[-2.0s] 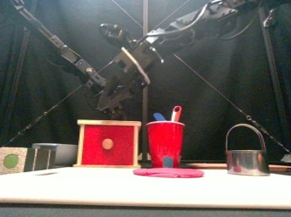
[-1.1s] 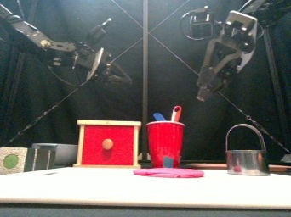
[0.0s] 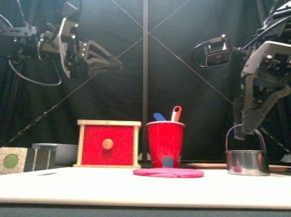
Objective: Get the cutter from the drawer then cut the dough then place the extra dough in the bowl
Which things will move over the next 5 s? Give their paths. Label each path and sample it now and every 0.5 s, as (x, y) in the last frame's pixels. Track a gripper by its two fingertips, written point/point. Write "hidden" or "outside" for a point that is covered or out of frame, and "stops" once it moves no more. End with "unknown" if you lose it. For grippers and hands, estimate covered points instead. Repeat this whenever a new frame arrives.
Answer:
round metal cutter with handle: (247, 156) (237, 150) (188, 122) (168, 130) (171, 138) (170, 144) (169, 148) (168, 145) (166, 142) (166, 144) (166, 150)
robot's left gripper: (112, 59)/(113, 52) (109, 65)/(111, 53) (107, 71)/(108, 59) (104, 79)/(106, 68) (101, 84)/(103, 74) (100, 89)/(103, 79) (100, 89)/(103, 80) (100, 89)/(103, 80) (100, 92)/(102, 83) (98, 94)/(101, 85) (98, 94)/(101, 85)
robot's right gripper: (245, 122)/(236, 130) (232, 114)/(228, 119) (189, 84)/(187, 91) (169, 93)/(169, 100) (168, 101)/(168, 107) (165, 111)/(165, 116) (162, 112)/(162, 117) (161, 109)/(162, 114) (161, 105)/(162, 111) (161, 111)/(161, 117) (162, 118)/(163, 126)

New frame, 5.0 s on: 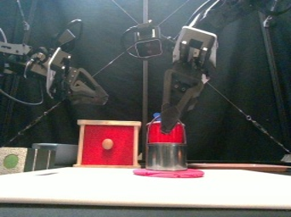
robot's left gripper: (98, 94)/(101, 85) (99, 93)/(102, 84) (103, 88)/(106, 78) (119, 87)/(122, 78) (137, 91)/(136, 82) (135, 94)/(132, 82) (138, 109)/(136, 102) (139, 113)/(138, 108) (142, 117)/(141, 114) (137, 132)/(134, 132) (136, 133)/(134, 133)
robot's right gripper: (162, 118)/(163, 126) (155, 87)/(154, 102) (172, 65)/(160, 84) (208, 72)/(191, 96) (189, 101)/(179, 117) (200, 95)/(188, 113) (189, 110)/(180, 123) (189, 114)/(182, 124) (188, 121)/(182, 129) (186, 129)/(180, 136) (186, 137)/(182, 141)

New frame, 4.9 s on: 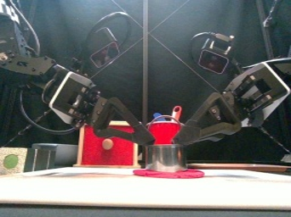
robot's left gripper: (137, 133)/(134, 133) (135, 135)/(132, 135) (133, 145)/(129, 146) (131, 153)/(126, 154) (127, 158)/(122, 160) (127, 161)/(122, 163) (125, 163)/(120, 166) (127, 162)/(121, 164) (130, 151)/(122, 151) (136, 139)/(130, 136) (141, 123)/(135, 118)
robot's right gripper: (187, 135)/(182, 141) (187, 141)/(184, 143) (200, 157)/(196, 159) (212, 170)/(207, 171) (213, 171)/(209, 172) (214, 173)/(210, 173) (214, 173)/(209, 174) (210, 167)/(205, 168) (209, 155)/(200, 160) (201, 145)/(191, 153) (186, 120)/(177, 131)

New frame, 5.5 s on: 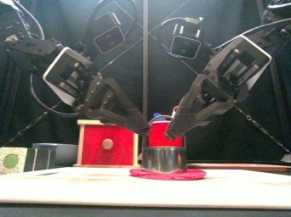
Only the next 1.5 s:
robot's left gripper: (139, 118)/(132, 113) (126, 131)/(117, 130) (129, 145)/(125, 146) (133, 145)/(128, 146)
robot's right gripper: (179, 123)/(172, 132) (173, 118)/(166, 129) (166, 112)/(160, 124) (170, 116)/(164, 127)

